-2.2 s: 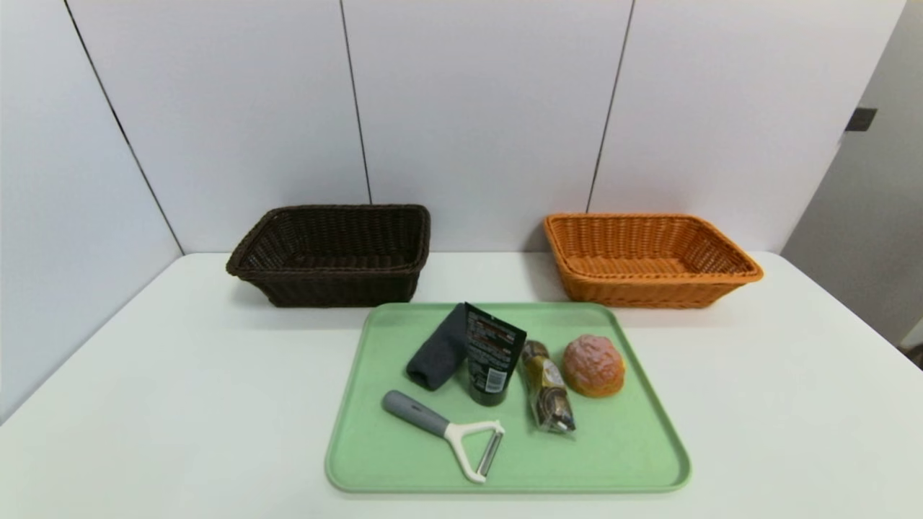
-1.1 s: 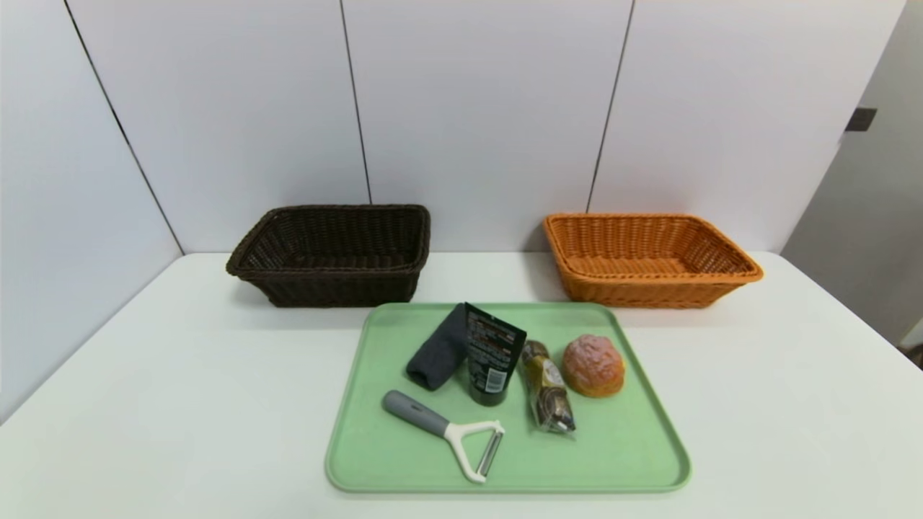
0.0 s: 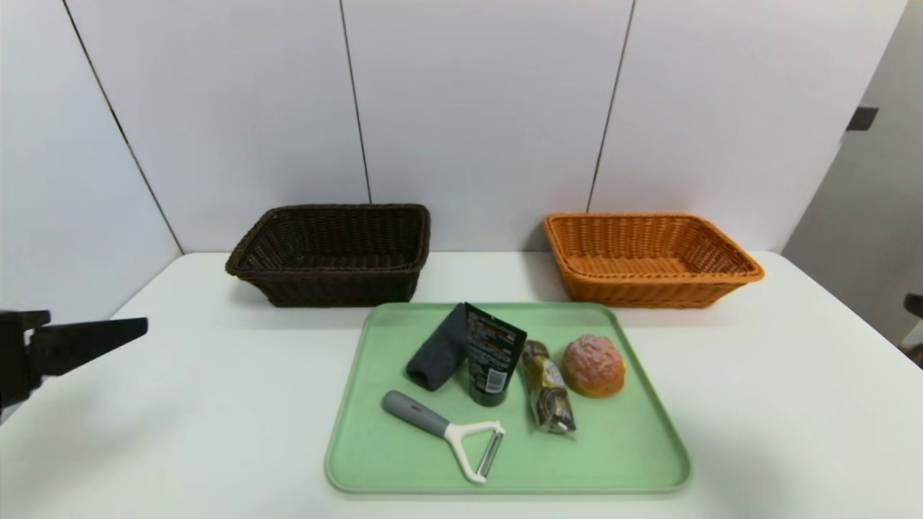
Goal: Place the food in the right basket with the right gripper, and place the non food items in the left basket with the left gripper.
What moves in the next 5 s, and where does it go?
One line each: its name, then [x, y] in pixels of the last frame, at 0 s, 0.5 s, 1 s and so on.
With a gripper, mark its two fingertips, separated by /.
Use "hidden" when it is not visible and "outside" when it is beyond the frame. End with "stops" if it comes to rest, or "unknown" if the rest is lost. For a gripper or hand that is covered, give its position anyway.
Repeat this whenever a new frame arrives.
robot's left gripper: [55, 318]/[148, 320] [173, 304]/[248, 311] [284, 290]/[351, 308] [369, 295]/[434, 330] [370, 310]/[433, 352] [361, 340]/[422, 385] [390, 354]/[407, 439] [420, 372]/[420, 461] [424, 388]/[422, 474] [426, 395]/[424, 478] [427, 399]/[425, 480]
robot's right gripper: [897, 306]/outside [750, 291]/[822, 285] [667, 308]/[729, 292] [646, 316]/[706, 299] [644, 327]/[703, 310] [642, 334]/[702, 316] [640, 336]/[699, 317] [641, 339]/[701, 321] [642, 346]/[702, 328] stops

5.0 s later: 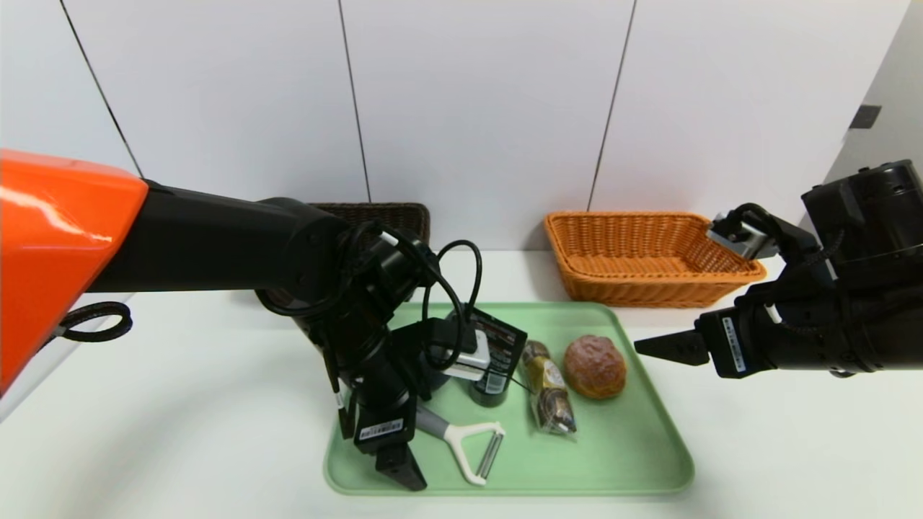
grey and white peeler: [446, 431] [446, 431] [446, 432] [446, 434] [420, 427] [393, 414] [357, 313] [322, 212] [306, 196] [319, 216] [337, 232]
black cosmetic tube: [492, 355] [492, 355] [492, 355] [492, 355] [496, 345] [500, 336] stops
robot's left gripper: [427, 399]/[425, 480] [437, 392]/[436, 471] [434, 397]/[431, 478] [431, 416]/[430, 452] [417, 435]/[416, 446] [376, 410]/[375, 423] [338, 277]/[343, 284] [312, 197]/[318, 201] [291, 199]/[295, 203] [315, 219]/[318, 224] [333, 236]/[336, 241]
robot's right gripper: [643, 349]/[703, 330] [644, 349]/[703, 331] [644, 351]/[703, 332] [644, 351]/[704, 332] [645, 350]/[704, 331] [646, 350]/[705, 331] [648, 347]/[708, 329] [652, 344]/[712, 326] [667, 345]/[728, 325] [674, 354]/[737, 333] [670, 354]/[731, 333]

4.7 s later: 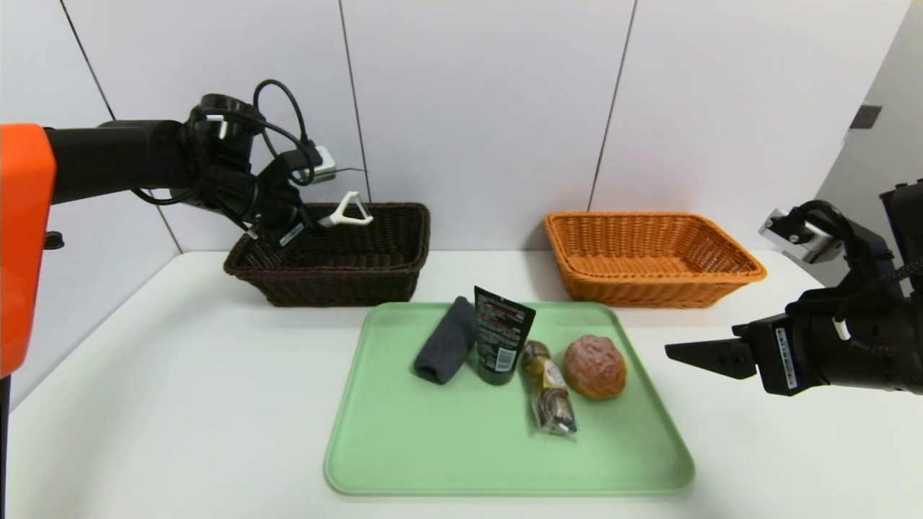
grey and white peeler: [327, 222] [342, 237] [349, 267] [349, 267] [349, 267] hidden hidden hidden hidden [349, 267] [349, 267]
rolled dark grey cloth: [447, 340] [447, 340] [447, 340] [447, 340] [447, 340] [447, 340] [447, 340] [447, 340] [447, 340] [449, 340] [443, 318]
robot's left gripper: [324, 224]/[327, 229] [336, 240]/[339, 246] [330, 221]/[348, 246] [314, 189]/[357, 197] [336, 215]/[393, 225] [381, 276]/[442, 306] [397, 309]/[449, 356] [410, 321]/[465, 361] [421, 333]/[474, 370] [432, 347]/[467, 371] [444, 351]/[452, 357]

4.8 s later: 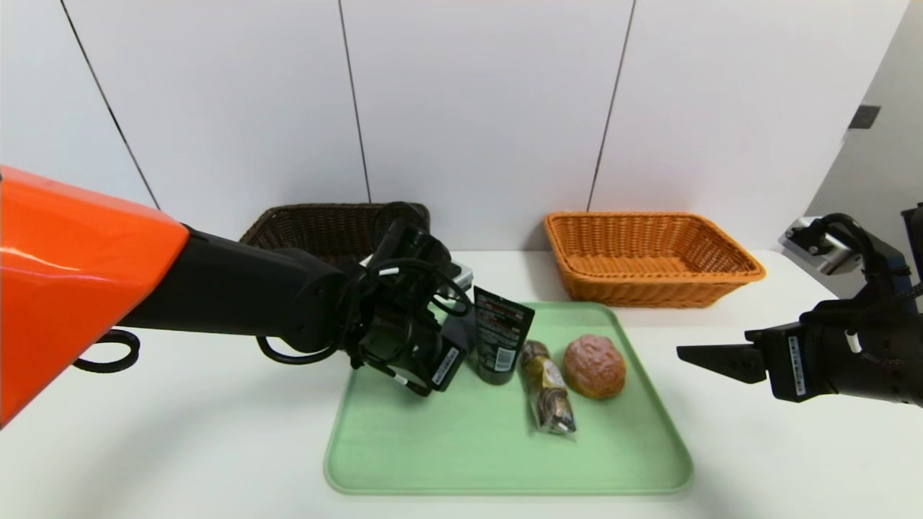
rolled dark grey cloth: [451, 340] [429, 285] [407, 230] [386, 198] [368, 213] [361, 233] [366, 255] [366, 251] hidden hidden hidden
robot's left gripper: [441, 352]/[457, 363] [435, 345]/[444, 351] [402, 298]/[412, 304] [360, 194]/[370, 198] [353, 219]/[362, 221] [345, 242]/[368, 246] [330, 222]/[374, 229] [363, 221]/[416, 224] [433, 275]/[475, 304] [457, 316]/[474, 382] [470, 318]/[486, 378]
robot's right gripper: [685, 354]/[749, 337] [686, 356]/[749, 339] [687, 356]/[750, 339] [687, 357]/[750, 339] [688, 359]/[751, 341] [688, 358]/[751, 341] [689, 360]/[753, 343] [690, 358]/[753, 340] [689, 362]/[752, 345] [690, 367]/[753, 349] [693, 374]/[756, 356]

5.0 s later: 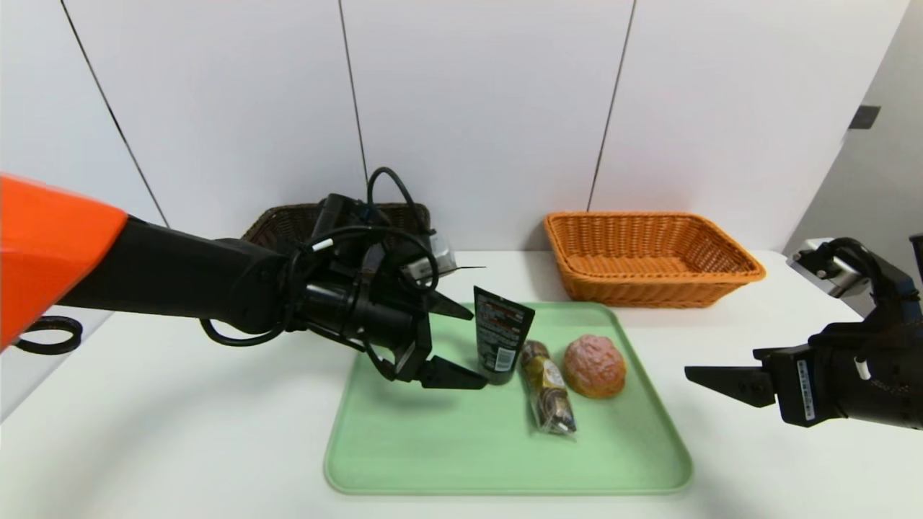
black cosmetic tube: [500, 336] [500, 336] [500, 336] [502, 336] [503, 332] [493, 292] [439, 204] [391, 179] [385, 197] [394, 219] [400, 237]
robot's left gripper: [470, 318]/[486, 378] [477, 315]/[494, 369] [491, 314]/[512, 365] [507, 320]/[525, 360] [514, 332]/[518, 340] [507, 301]/[512, 309] [453, 189]/[462, 194] [380, 174]/[389, 178] [389, 199]/[397, 202] [398, 218]/[406, 220] [391, 223]/[415, 230]

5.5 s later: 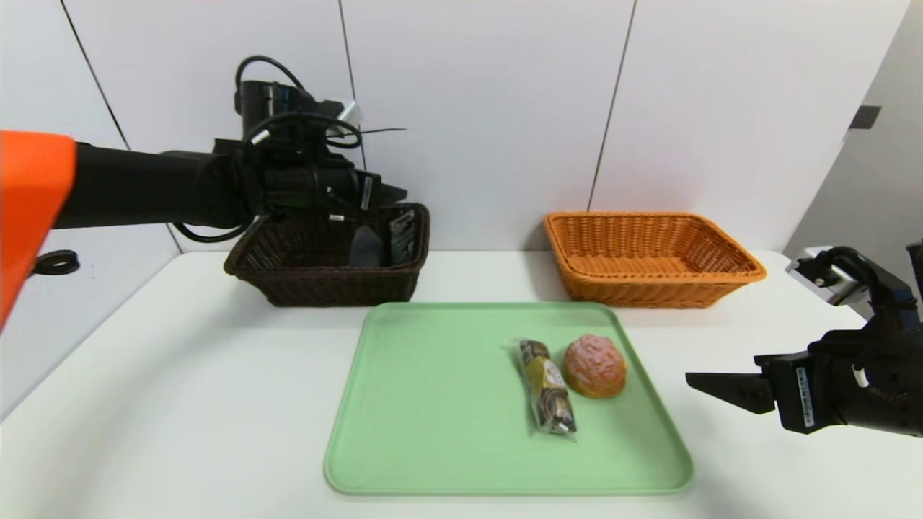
robot's left gripper: [365, 183]/[405, 192] [297, 158]/[351, 162] [253, 227]/[315, 232] [222, 302]/[288, 320] [206, 320]/[272, 346] [202, 321]/[268, 349] [203, 324]/[269, 352] [204, 326]/[270, 354] stops
robot's right gripper: [694, 381]/[757, 362] [688, 357]/[751, 340] [676, 325]/[738, 309] [625, 310]/[686, 290] [555, 325]/[618, 300] [504, 370]/[569, 341] [504, 386]/[568, 355] [502, 403]/[567, 368] [500, 412]/[563, 377] [501, 416]/[564, 382] [514, 411]/[552, 390]

